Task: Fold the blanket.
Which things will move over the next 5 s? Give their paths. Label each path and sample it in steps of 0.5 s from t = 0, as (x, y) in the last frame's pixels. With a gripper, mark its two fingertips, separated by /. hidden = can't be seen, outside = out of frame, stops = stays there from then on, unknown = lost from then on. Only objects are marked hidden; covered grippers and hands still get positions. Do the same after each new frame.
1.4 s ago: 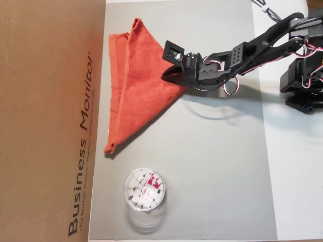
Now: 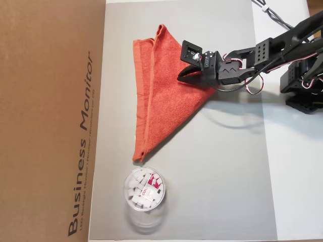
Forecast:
gripper: (178, 77)/(178, 77) (184, 74)/(184, 74) (191, 71)/(191, 71) (186, 58)/(186, 58) (204, 58)/(204, 58) (225, 66)/(225, 66) (234, 76)/(234, 76) (232, 84)/(232, 84) (235, 90)/(235, 90) (242, 93)/(242, 93) (242, 92)/(242, 92)

